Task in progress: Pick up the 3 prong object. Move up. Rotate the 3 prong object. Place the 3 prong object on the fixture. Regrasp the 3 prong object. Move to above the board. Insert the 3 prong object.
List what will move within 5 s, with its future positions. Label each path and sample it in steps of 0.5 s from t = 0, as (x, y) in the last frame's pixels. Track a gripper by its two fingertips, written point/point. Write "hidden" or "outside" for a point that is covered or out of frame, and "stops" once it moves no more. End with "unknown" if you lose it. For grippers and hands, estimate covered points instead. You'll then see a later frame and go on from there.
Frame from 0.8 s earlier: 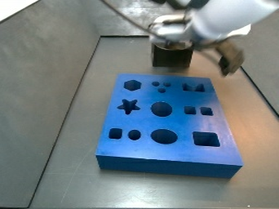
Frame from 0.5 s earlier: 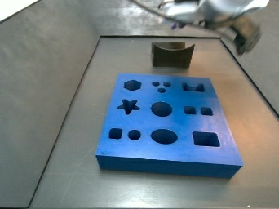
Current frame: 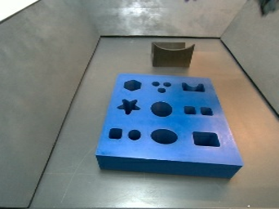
purple 3 prong object: (191, 0) (173, 1) (154, 1) (140, 2) (148, 4) (158, 5) (162, 12) (163, 22) (164, 37) (164, 51) (163, 61)
gripper: outside outside outside outside outside outside outside (169, 14)/(153, 8) (168, 34)/(155, 27) (168, 47)/(156, 39) (167, 52)/(156, 44)

